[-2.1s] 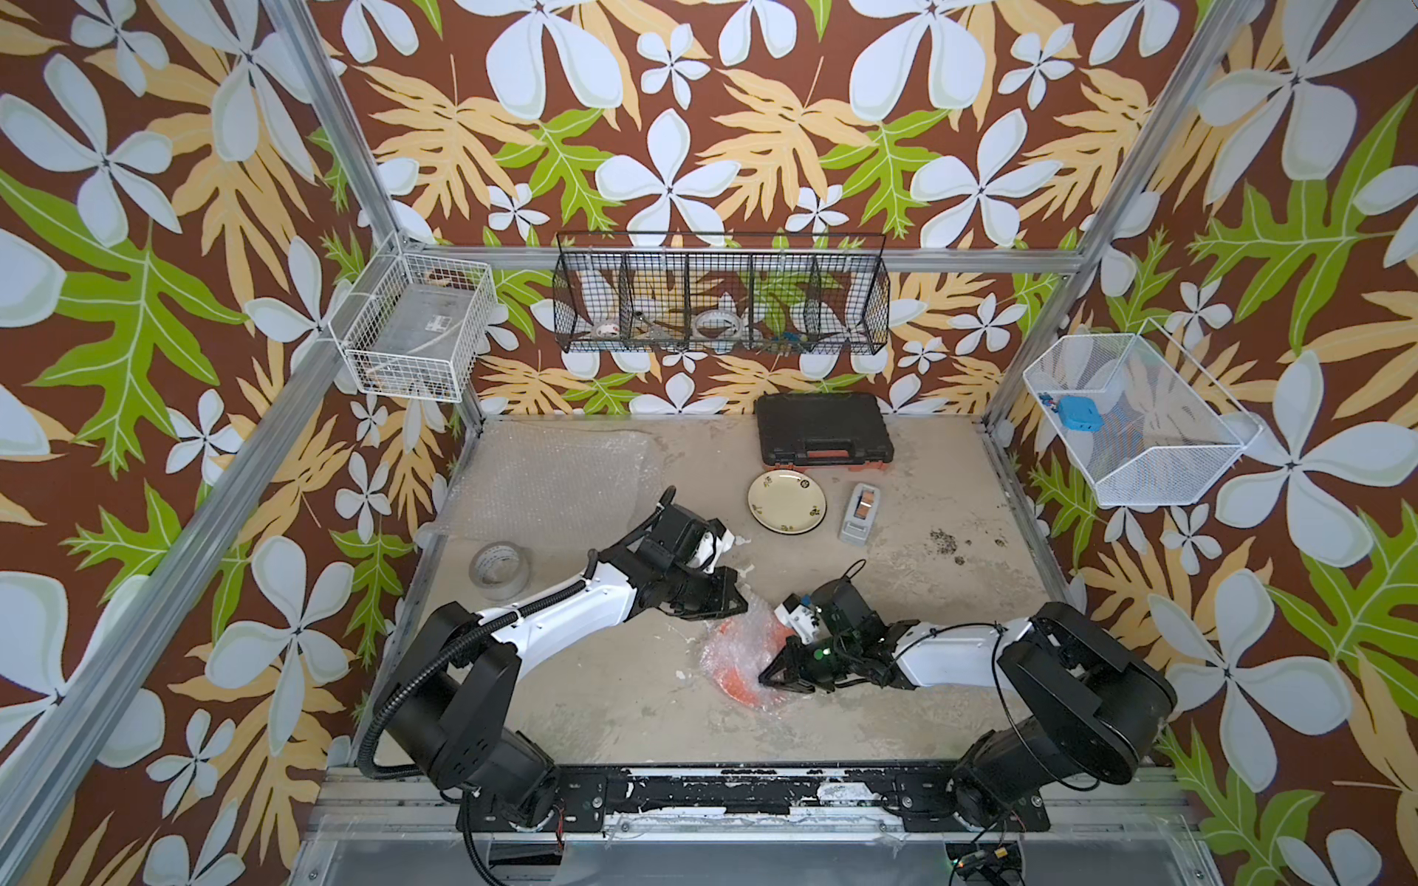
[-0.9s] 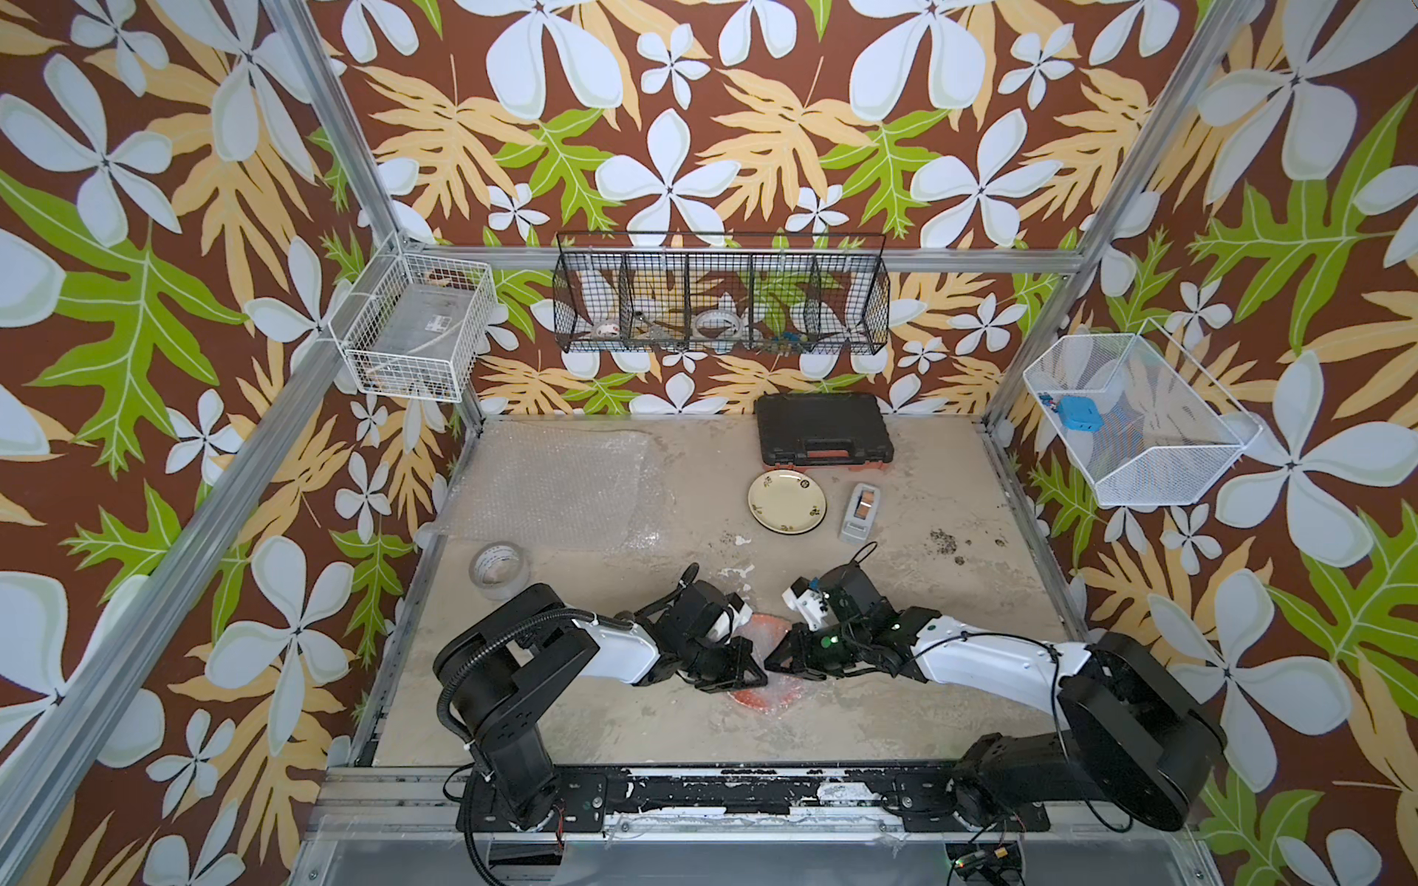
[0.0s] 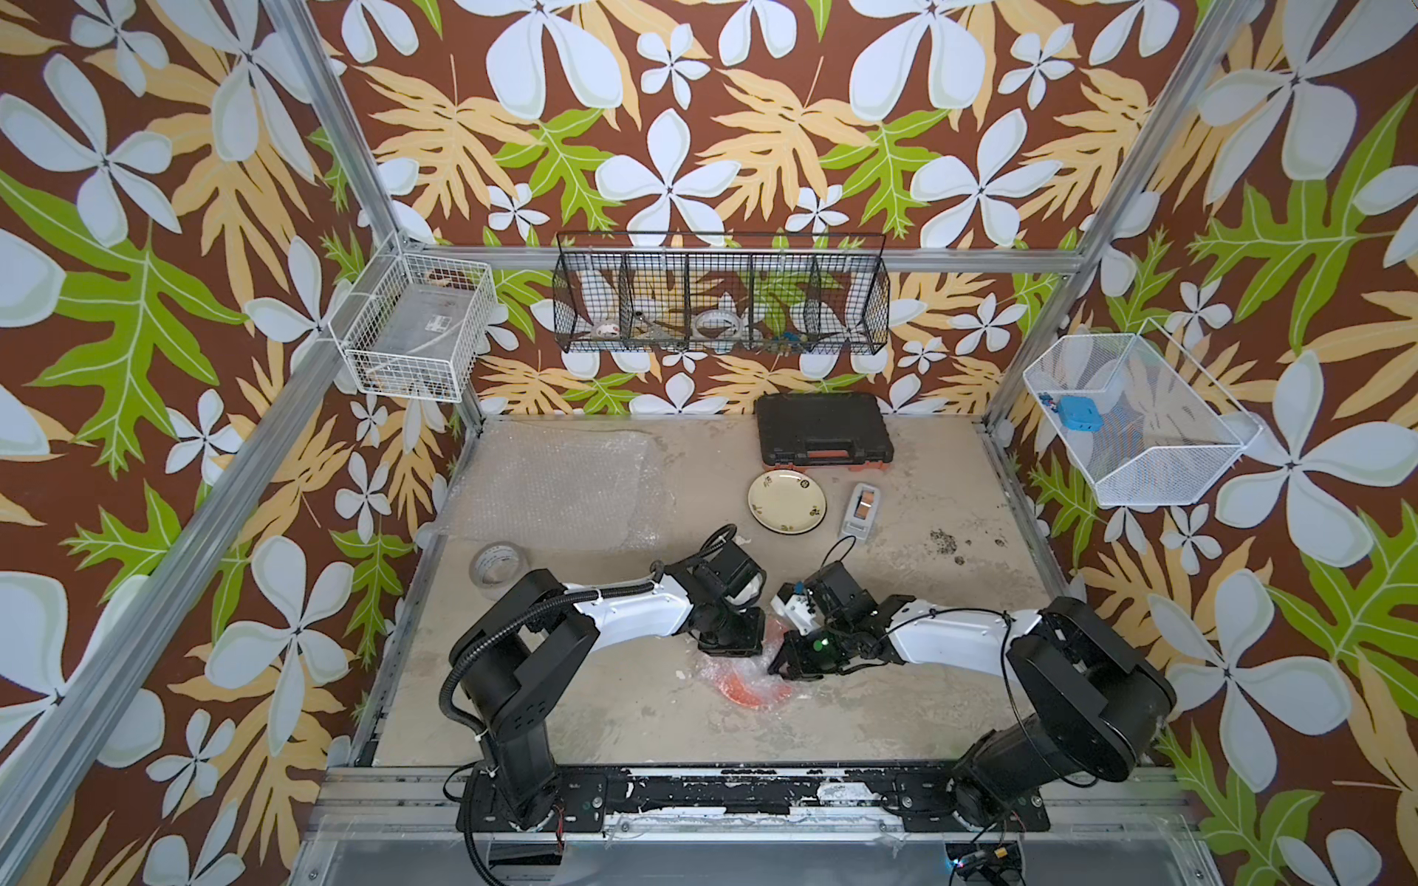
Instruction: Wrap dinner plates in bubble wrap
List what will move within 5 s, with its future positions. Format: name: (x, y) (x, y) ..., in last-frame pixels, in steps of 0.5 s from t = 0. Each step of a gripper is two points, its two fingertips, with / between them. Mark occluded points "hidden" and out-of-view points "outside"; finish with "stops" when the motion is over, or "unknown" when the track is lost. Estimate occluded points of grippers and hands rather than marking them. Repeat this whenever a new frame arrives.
robot's right gripper: (773, 674)/(774, 674) (786, 631)/(796, 632) (872, 504)/(881, 513) (865, 512)/(873, 521) (860, 515)/(866, 524) (855, 514)/(860, 523) (855, 517)/(858, 521) (857, 520)/(857, 520) (857, 511)/(857, 511) (842, 555)/(842, 555) (834, 600)/(834, 600)

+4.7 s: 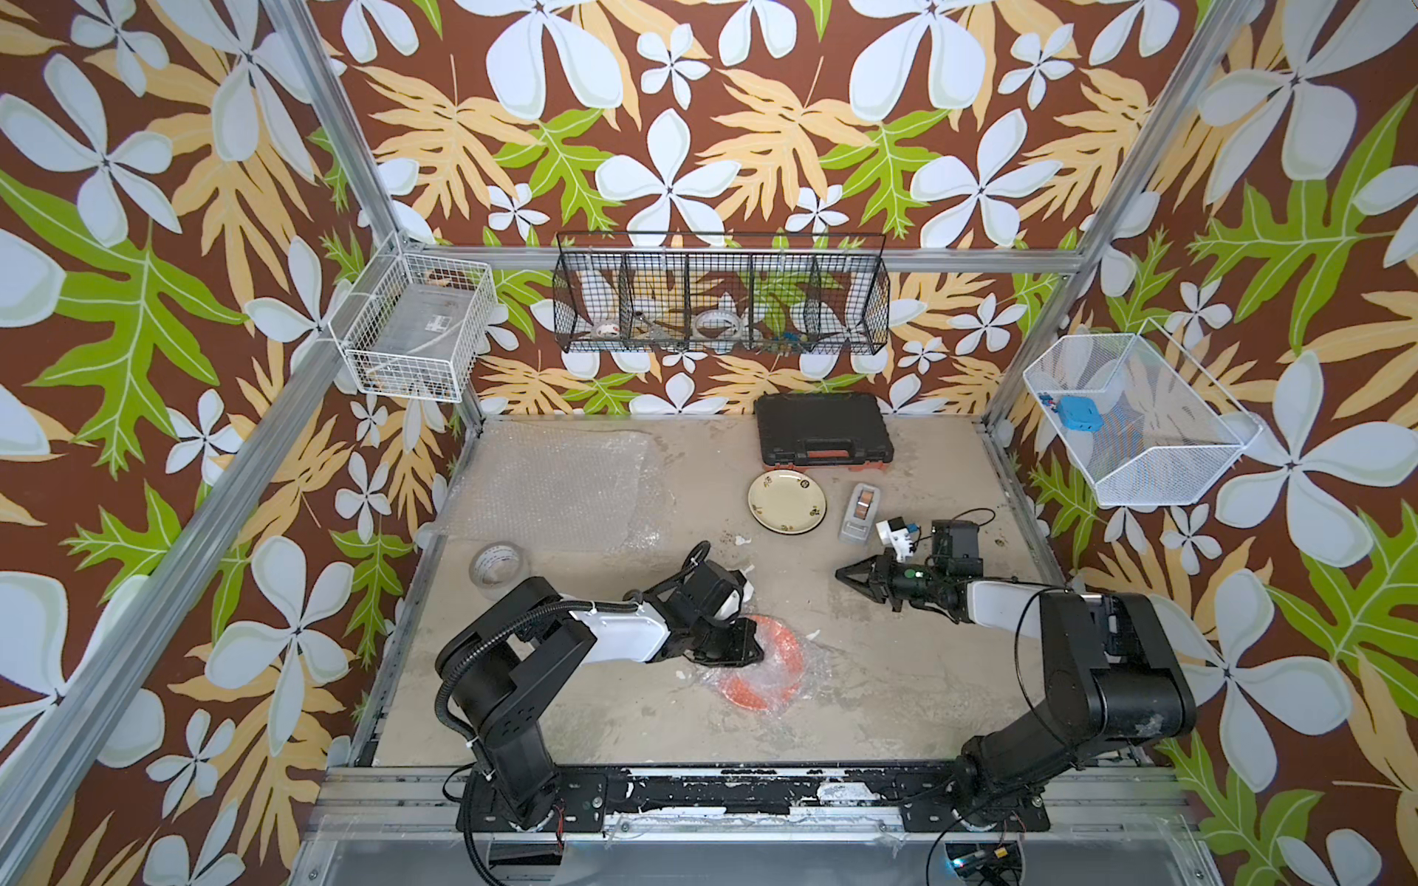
robot's right gripper: (836, 575)/(836, 575) (831, 612)/(832, 614) (840, 594)/(846, 603) (865, 539)/(871, 548) (856, 532)/(861, 542) (847, 532)/(851, 541) (848, 533)/(850, 538) (849, 534)/(849, 535) (848, 537)/(848, 537) (855, 547)/(855, 547) (865, 527)/(866, 527)

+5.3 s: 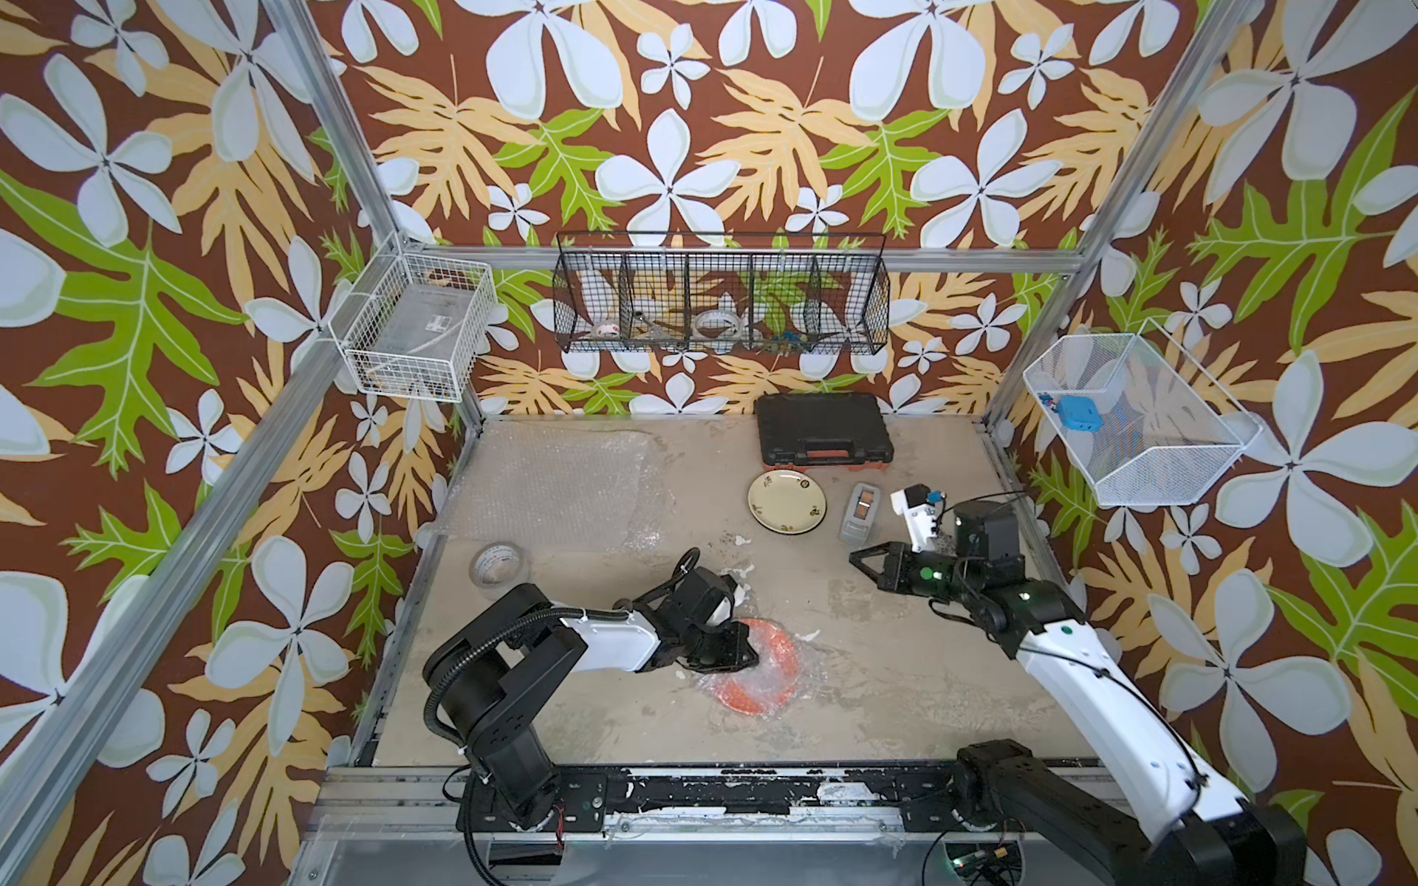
robot's right gripper: (851, 557)/(851, 557) (793, 708)/(793, 708) (755, 718)/(755, 718) (741, 691)/(741, 691) (740, 649)/(741, 649) (738, 644)/(738, 644) (744, 606)/(766, 600) (742, 650)/(742, 650) (733, 633)/(733, 633) (742, 654)/(742, 653) (747, 686)/(747, 686)

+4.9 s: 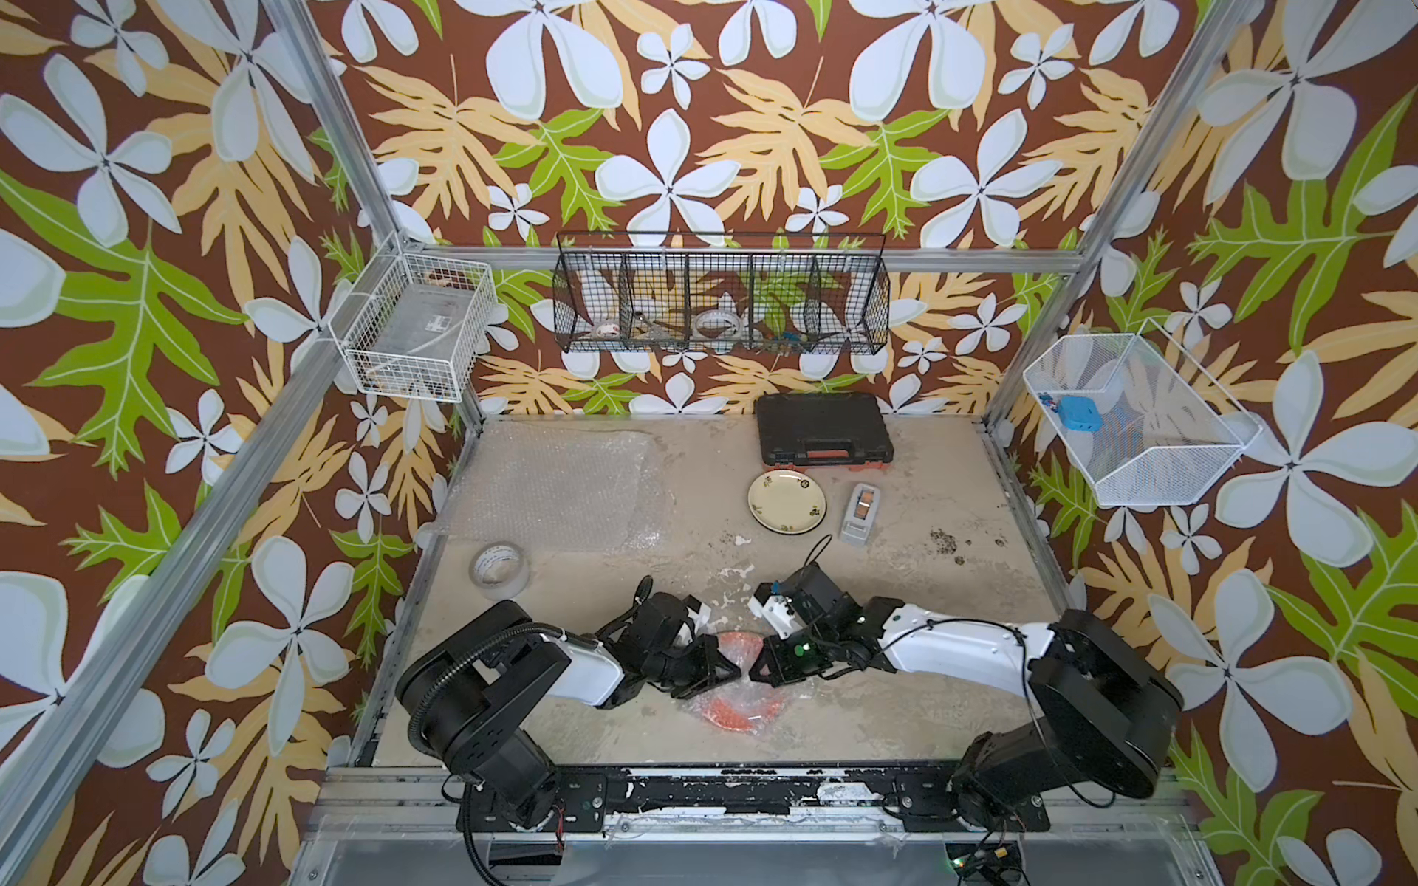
orange plate: (738, 680) (736, 680) (736, 680) (736, 680) (735, 666) (731, 597) (718, 532) (702, 483) stops
bubble wrap sheet: (738, 680) (736, 680) (736, 680) (736, 680) (735, 666) (731, 597) (718, 532) (702, 483) stops
bubble wrap sheet: (552, 490) (552, 490) (552, 490) (552, 490) (552, 490) (552, 490) (552, 490) (552, 490) (552, 490) (554, 490) (613, 513)
robot's left gripper: (736, 674)/(737, 674) (737, 675)/(737, 675) (738, 674)/(738, 674) (738, 672)/(738, 672) (734, 668)/(736, 667) (653, 564)/(676, 553) (601, 535)/(627, 526) (570, 519)/(599, 511) (609, 515)/(642, 511) (600, 499)/(601, 499) (695, 557)/(695, 557)
robot's right gripper: (750, 678)/(750, 678) (757, 707)/(757, 706) (755, 713)/(756, 713) (782, 688)/(802, 695) (772, 685)/(775, 686) (774, 626)/(774, 627) (744, 511)/(744, 511) (727, 449)/(746, 457) (733, 471)/(755, 477) (748, 468)/(770, 473) (832, 474)/(856, 482)

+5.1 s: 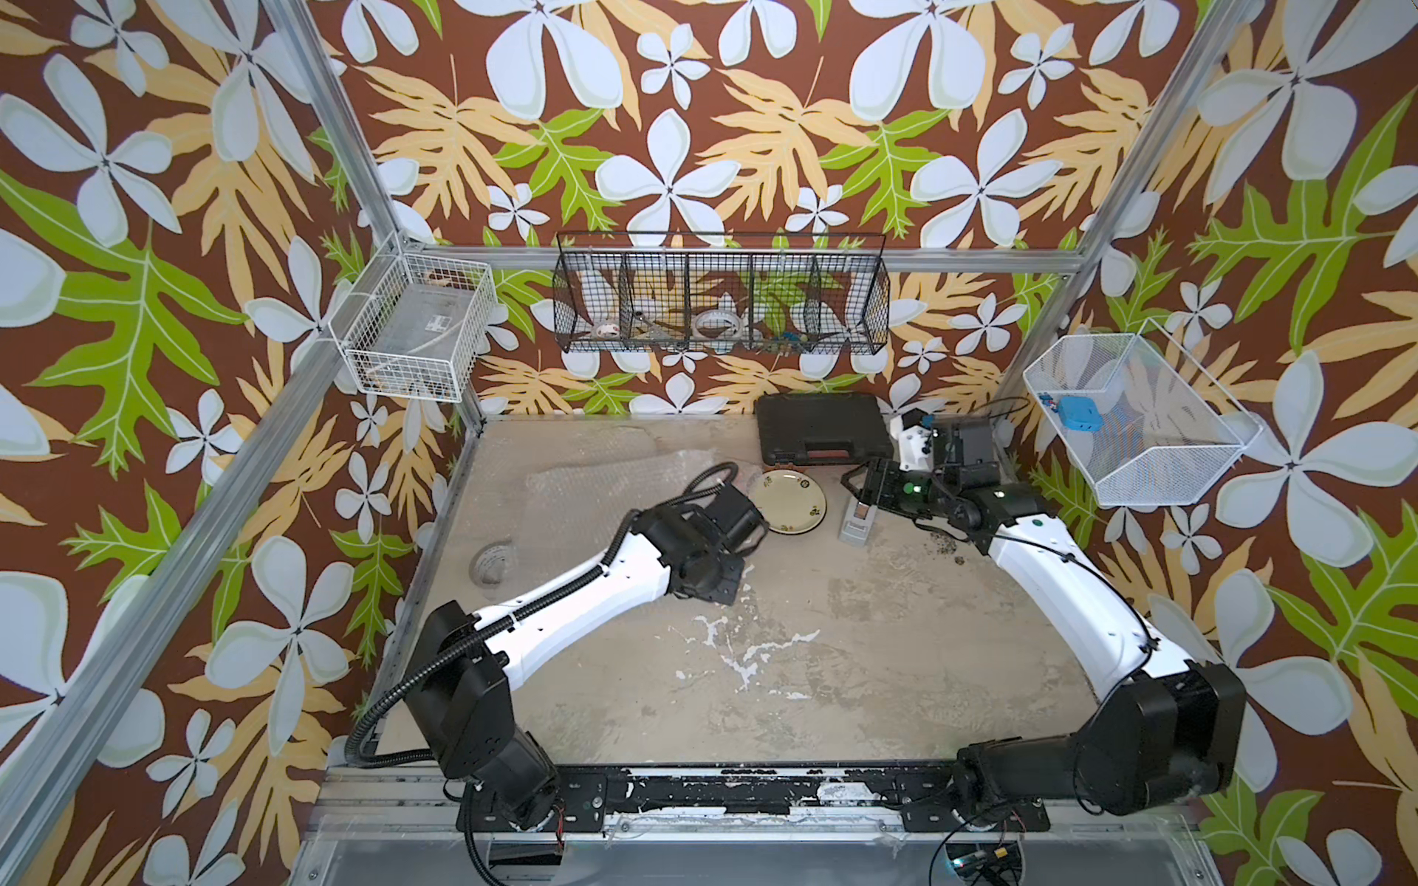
bubble wrap sheet: (623, 516) (707, 643) (753, 694) (764, 679) (789, 653) stops
robot's left gripper: (714, 581)/(715, 581) (856, 674)/(856, 674) (774, 668)/(802, 681) (662, 686)/(688, 686) (688, 625)/(713, 626) (712, 578)/(734, 578) (758, 492)/(775, 490) (754, 497)/(767, 494) (744, 495)/(759, 492) (761, 502)/(767, 501) (766, 501)/(772, 500)
robot's right gripper: (842, 478)/(865, 486) (864, 508)/(889, 516) (793, 579)/(812, 585) (788, 607)/(806, 613) (822, 554)/(841, 562) (812, 495)/(827, 502) (774, 501)/(786, 504) (772, 520)/(776, 521) (772, 521)/(777, 522) (775, 511)/(779, 512) (814, 485)/(827, 491)

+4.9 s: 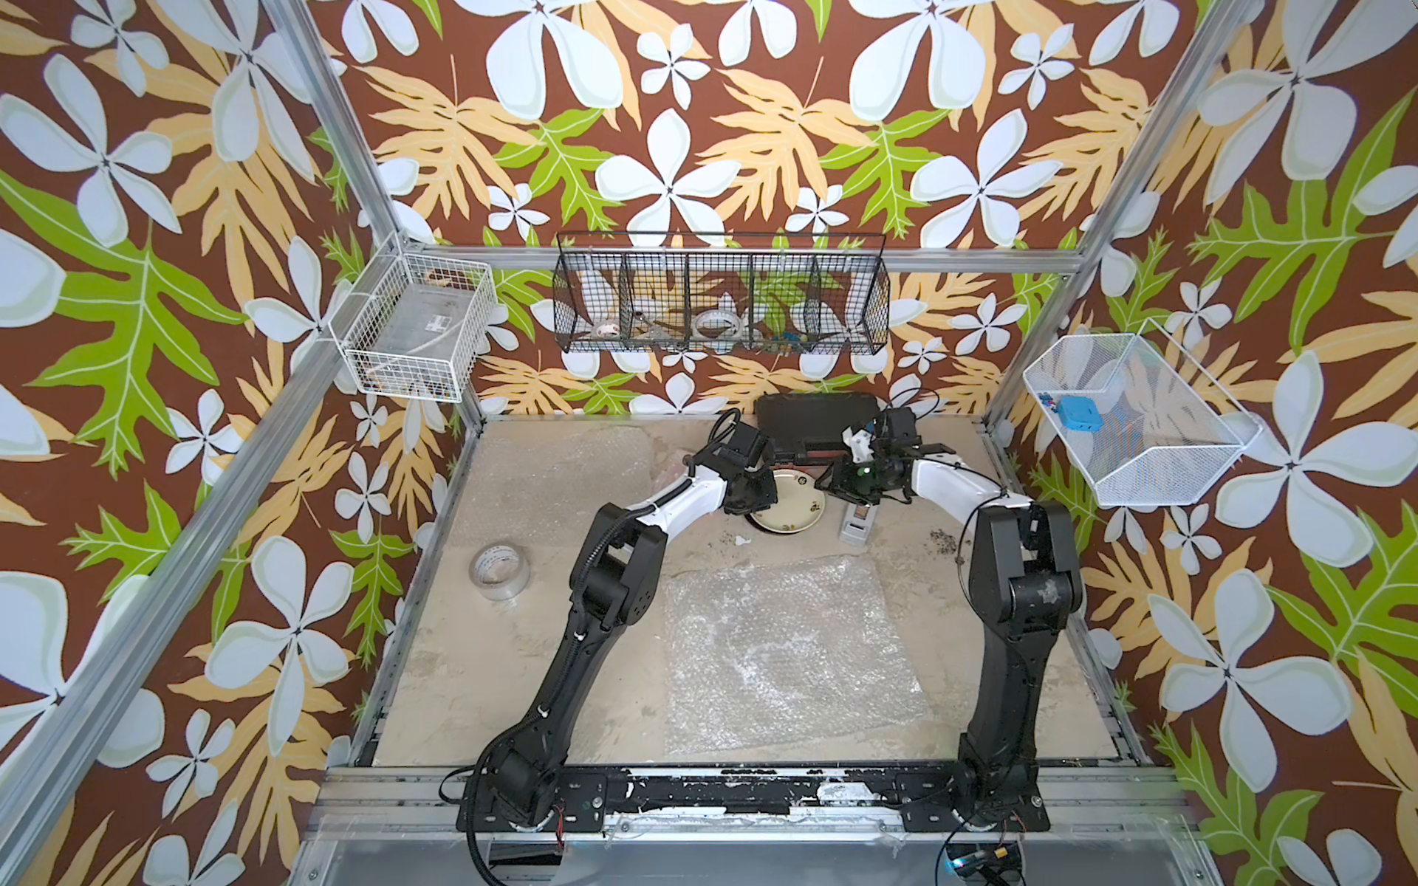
bubble wrap sheet: (789, 653) (789, 653) (789, 653) (789, 653) (780, 653) (759, 651) (738, 650) (725, 660) (722, 656) (721, 641) (724, 642)
cream patterned plate: (784, 498) (784, 498) (800, 494) (795, 603) (777, 651) (759, 650) (741, 649) stops
robot's left gripper: (766, 501)/(772, 500) (767, 501)/(773, 499) (763, 455)/(772, 453) (706, 621)/(715, 619) (697, 659)/(704, 657) (646, 634)/(656, 632) (653, 629)/(668, 626) (655, 653)/(669, 647) (653, 626)/(666, 621) (666, 627)/(675, 624) (715, 672)/(717, 672)
robot's right gripper: (814, 485)/(826, 490) (814, 498)/(818, 500) (835, 493)/(836, 493) (831, 624)/(831, 624) (818, 651)/(826, 654) (787, 637)/(804, 630) (749, 735)/(749, 695) (750, 715)/(750, 714) (748, 701)/(748, 700) (746, 669)/(746, 668) (751, 671)/(752, 671)

